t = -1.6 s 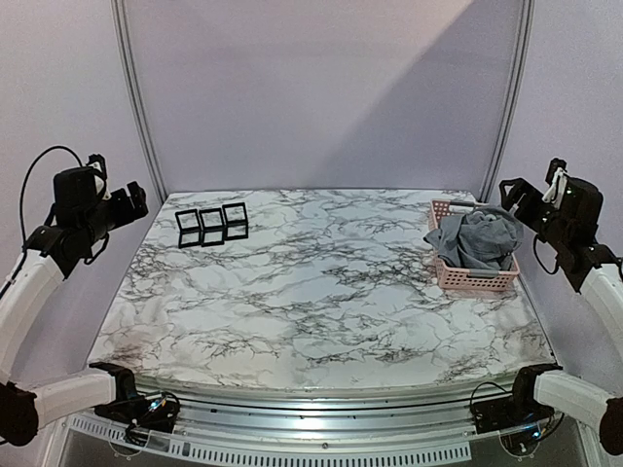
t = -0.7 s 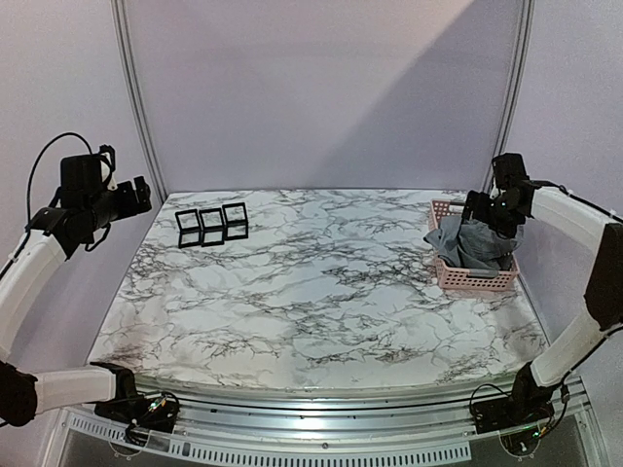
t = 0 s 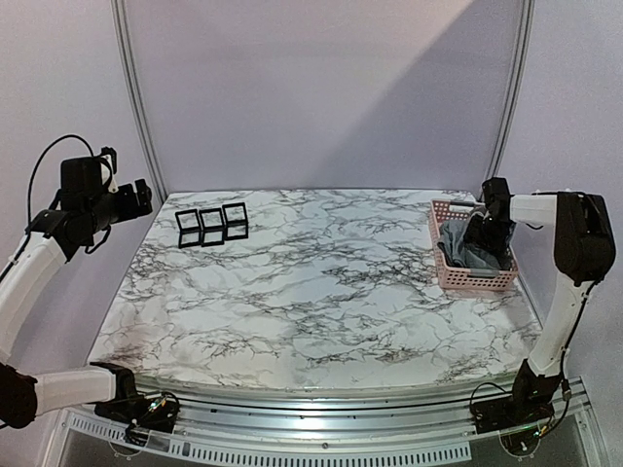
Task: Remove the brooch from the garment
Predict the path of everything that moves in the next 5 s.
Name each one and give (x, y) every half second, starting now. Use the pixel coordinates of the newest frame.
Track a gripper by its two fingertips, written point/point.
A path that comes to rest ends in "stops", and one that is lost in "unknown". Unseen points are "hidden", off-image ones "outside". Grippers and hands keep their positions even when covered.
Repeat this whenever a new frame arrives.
gray button-up shirt: (474, 242) (480, 217) (486, 191) (467, 164) (409, 159) (362, 174) (334, 276) (330, 285) (331, 285) (332, 286) (319, 270)
pink plastic basket: (472, 247) (483, 247) (494, 248) (501, 248) stops
robot's left gripper: (114, 202)/(151, 192) (114, 202)/(151, 192) (114, 202)/(151, 193) (114, 201)/(150, 191) (117, 201)/(153, 192) (124, 201)/(159, 192) (179, 207)/(213, 206) (248, 274)/(281, 271) (303, 306)/(337, 304) (312, 316)/(334, 314) (277, 273)/(278, 273)
robot's right gripper: (470, 238)/(488, 247) (498, 241)/(502, 243) (509, 216)/(513, 218) (483, 141)/(486, 142) (421, 125)/(423, 124) (373, 123)/(376, 122) (354, 202)/(386, 202) (367, 254)/(396, 256) (367, 284)/(393, 285) (366, 294)/(386, 295) (387, 250)/(387, 250)

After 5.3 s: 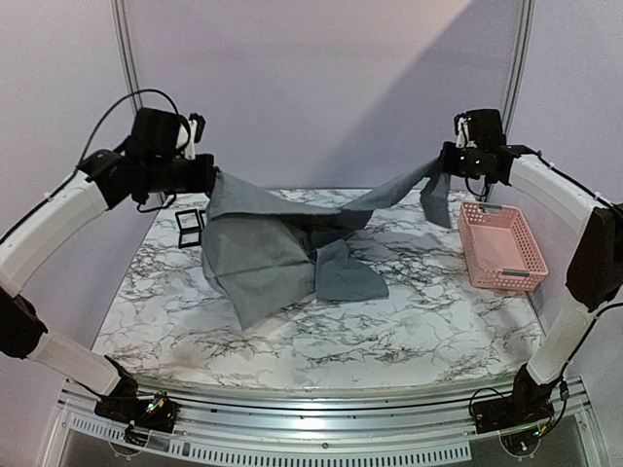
gray button-up shirt: (292, 241) (278, 230) (274, 176) (279, 222) (307, 264) (325, 298) (331, 310) stops
sparkly silver brooch: hidden hidden hidden hidden (306, 242) hidden (320, 257) stops
robot's left gripper: (215, 176)/(216, 175) (183, 148)/(184, 148) (176, 81)/(177, 81) (205, 166)/(205, 167) (273, 267)/(273, 267) (331, 335)/(336, 357) (275, 253)/(304, 265) (209, 290)/(245, 292) (198, 309)/(230, 310) (211, 314)/(235, 312) (221, 315)/(237, 313)
robot's right gripper: (441, 161)/(441, 161) (457, 160)/(457, 160) (450, 118)/(450, 118) (440, 165)/(441, 165) (445, 192)/(446, 192) (444, 191)/(451, 194) (433, 162)/(455, 169) (403, 209)/(426, 214) (374, 273)/(397, 272) (368, 294)/(390, 294) (365, 296)/(386, 296)

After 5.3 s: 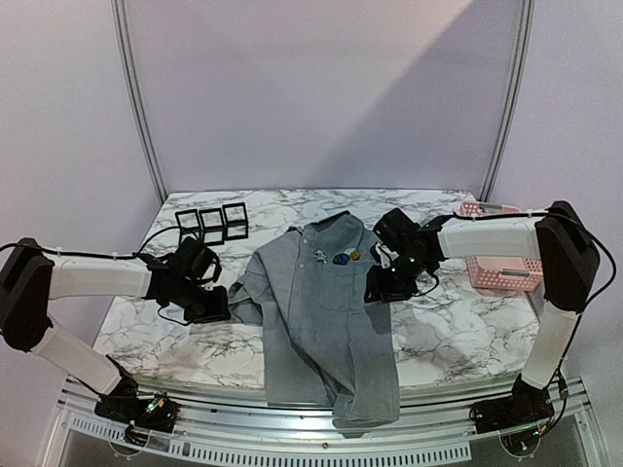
gray button-up shirt: (331, 310) (331, 310) (331, 310) (329, 309) (324, 309) (316, 311) (309, 311) stops
sparkly silver brooch: (320, 257) (321, 257) (321, 256) (320, 256) (319, 259) (314, 263) (307, 264) stops
robot's left gripper: (227, 317)/(230, 316) (227, 314)/(228, 314) (226, 312)/(227, 312) (219, 296)/(219, 295) (185, 279)/(186, 279) (161, 251)/(162, 251) (146, 268)/(170, 253) (153, 239)/(190, 227) (129, 242)/(169, 231) (135, 240)/(173, 228) (243, 224)/(282, 224)
robot's right gripper: (365, 300)/(382, 301) (369, 305)/(387, 304) (371, 305)/(384, 303) (384, 301)/(384, 301) (395, 297)/(395, 297) (397, 297)/(397, 297) (381, 294)/(393, 295) (360, 287)/(381, 286) (360, 287)/(382, 286) (357, 286)/(380, 286) (356, 304)/(380, 301)

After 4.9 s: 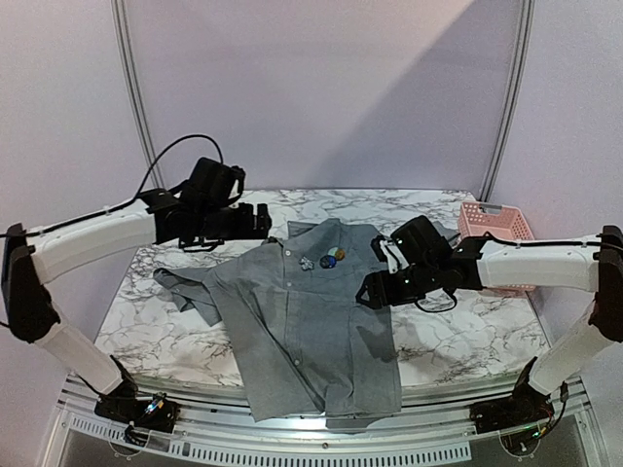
sparkly silver brooch: (307, 264) (307, 264) (307, 264) (307, 261) (309, 257) (310, 253) (313, 253) (312, 253) hidden (312, 253) (312, 253)
robot's left gripper: (233, 225)/(272, 223) (285, 225)/(320, 229) (280, 231)/(313, 234) (290, 242)/(310, 244) (299, 238)/(302, 238) (302, 226)/(306, 227) (298, 233)/(310, 234) (262, 203)/(293, 204) (246, 233)/(278, 232) (244, 230)/(276, 228) (242, 227)/(274, 224)
robot's right gripper: (357, 299)/(381, 297) (352, 333)/(377, 327) (351, 349)/(376, 341) (356, 353)/(382, 344) (362, 352)/(382, 346) (381, 333)/(401, 329) (395, 320)/(416, 317) (347, 293)/(370, 287) (276, 336)/(292, 325) (277, 353)/(292, 342) (274, 354)/(284, 344)

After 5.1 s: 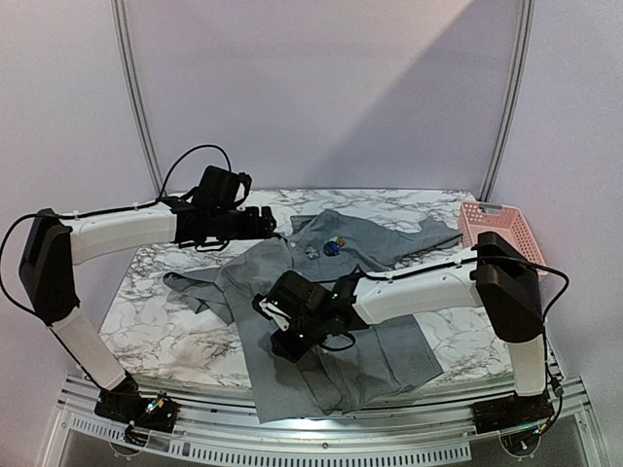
gray button-up shirt: (319, 307) (315, 308) (310, 309) (308, 309) (308, 309) (308, 309) (308, 309) (308, 309) (307, 316) (307, 323) (307, 326)
sparkly silver brooch: (312, 253) (312, 253) hidden hidden (311, 254) (311, 254) (310, 254) (309, 253) (310, 260) (311, 271) (311, 277)
robot's left gripper: (242, 226)/(274, 224) (241, 228)/(274, 226) (236, 229)/(269, 228) (243, 231)/(276, 230) (278, 252)/(309, 251) (284, 259)/(311, 259) (285, 262)/(305, 262) (291, 263)/(295, 263) (294, 268)/(294, 268) (292, 290)/(296, 290) (267, 242)/(299, 245)
robot's right gripper: (275, 353)/(283, 345) (257, 356)/(261, 350) (227, 349)/(238, 332) (286, 256)/(308, 244) (340, 257)/(362, 252) (363, 273)/(381, 271) (370, 277)/(383, 276) (376, 279)/(379, 279) (382, 287)/(383, 287) (387, 303)/(390, 302) (340, 260)/(360, 257)

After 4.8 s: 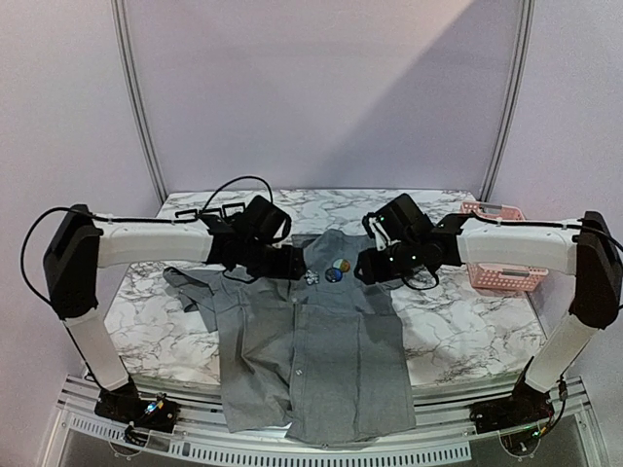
robot's left gripper: (277, 268)/(304, 269) (251, 216)/(282, 220) (242, 221)/(273, 228) (244, 222)/(275, 229) (244, 222)/(275, 229) (244, 222)/(275, 229) (244, 222)/(276, 229) (254, 231)/(284, 239) (268, 253)/(295, 262) (270, 255)/(297, 265) (285, 261)/(299, 268)
robot's right gripper: (356, 273)/(375, 270) (320, 265)/(339, 261) (297, 273)/(311, 268) (302, 281)/(316, 276) (303, 279)/(317, 273) (309, 277)/(318, 273) (315, 272)/(317, 271) (319, 277)/(319, 277) (314, 276)/(315, 276) stops

